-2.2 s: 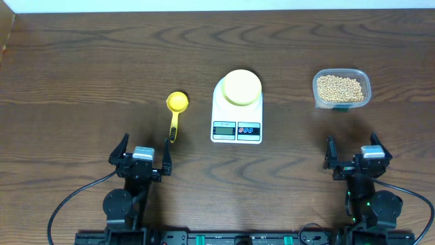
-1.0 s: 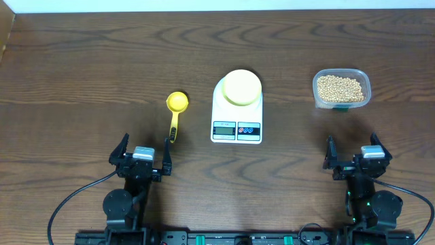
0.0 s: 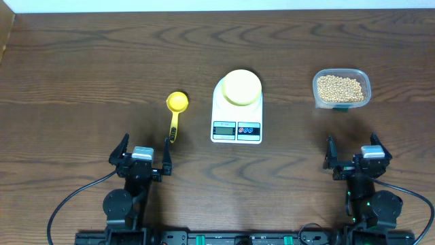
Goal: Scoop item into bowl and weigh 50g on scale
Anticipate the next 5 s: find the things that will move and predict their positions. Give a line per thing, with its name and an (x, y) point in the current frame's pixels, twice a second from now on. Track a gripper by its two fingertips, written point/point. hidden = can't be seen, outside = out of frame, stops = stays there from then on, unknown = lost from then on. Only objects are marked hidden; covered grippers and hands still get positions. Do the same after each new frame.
robot's left gripper: (129, 134)/(166, 140) (129, 134)/(166, 140) (129, 135)/(166, 140) (121, 117)/(160, 122) (136, 105)/(170, 108) (159, 119)/(187, 119) (162, 121)/(188, 121) (163, 119)/(186, 119) (163, 114)/(185, 114) (166, 117)/(183, 117) (168, 114)/(181, 113)

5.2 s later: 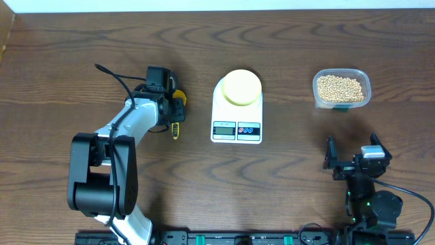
yellow measuring scoop: (176, 110) (176, 109) (176, 108) (176, 108) (171, 101) (164, 92) (158, 89) stops
robot's left gripper: (169, 114)/(180, 113) (173, 113)/(181, 112) (175, 112)/(179, 112) (175, 112)/(179, 111) (170, 101)/(175, 100) (164, 98)/(169, 97) (158, 94)/(161, 93) stops

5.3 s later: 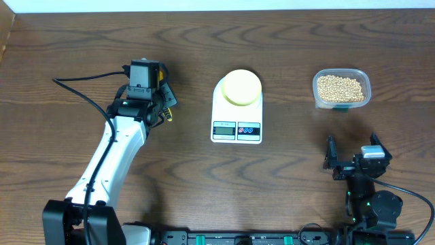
yellow measuring scoop: (159, 90) (159, 90) (159, 89) (169, 69) (174, 56) (172, 54) (170, 53) (183, 53) (201, 54) (209, 56) (213, 57)
robot's left gripper: (159, 93)/(162, 92) (159, 93)/(162, 92) (159, 93)/(162, 91) (175, 78)/(178, 76) (179, 51)/(180, 48) (191, 54)/(191, 51) (177, 52)/(177, 48) (180, 58)/(180, 54) (207, 55)/(206, 51) (215, 54)/(215, 51) (224, 58)/(224, 55)
robot's right gripper: (330, 137)/(369, 135) (330, 137)/(369, 135) (330, 137)/(369, 135) (330, 134)/(370, 131) (349, 87)/(393, 84) (310, 58)/(333, 48) (280, 49)/(298, 43) (227, 64)/(246, 54) (214, 71)/(228, 67) (220, 67)/(226, 66) (224, 65)/(224, 65)

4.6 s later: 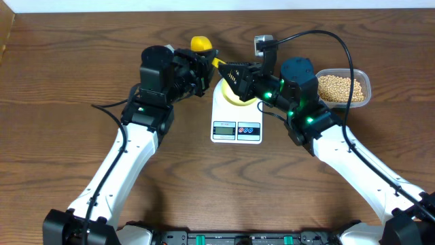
yellow measuring scoop: (210, 56) (214, 58) (270, 49) (354, 67) (359, 85) (351, 86) (344, 84) stops
robot's left gripper: (217, 55)/(216, 51) (224, 58)/(224, 55) (214, 64)/(227, 43) (206, 75)/(225, 59) (203, 81)/(226, 69) (203, 82)/(226, 71) (202, 86)/(226, 74) (202, 88)/(225, 77) (201, 90)/(226, 80) (199, 104)/(228, 99) (232, 136)/(261, 146)
robot's right gripper: (221, 67)/(226, 65) (225, 65)/(225, 65) (251, 57)/(251, 57) (369, 66)/(369, 66) (361, 83)/(361, 83) (342, 77)/(342, 77) (344, 79)/(344, 79) (331, 77)/(355, 77) (346, 48)/(381, 51) (354, 49)/(390, 53) (354, 50)/(390, 53)

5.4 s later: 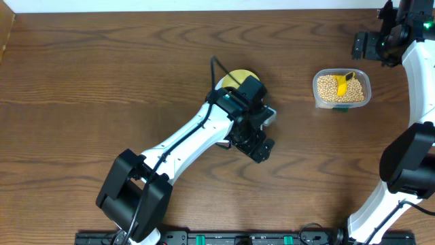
robot's left gripper: (243, 140)/(267, 158) (239, 141)/(253, 166) (250, 133)/(261, 161) (245, 137)/(257, 164) (241, 135)/(254, 161) (242, 126)/(256, 151) (246, 141)/(259, 165) (245, 135)/(258, 161) (243, 134)/(255, 160) stops

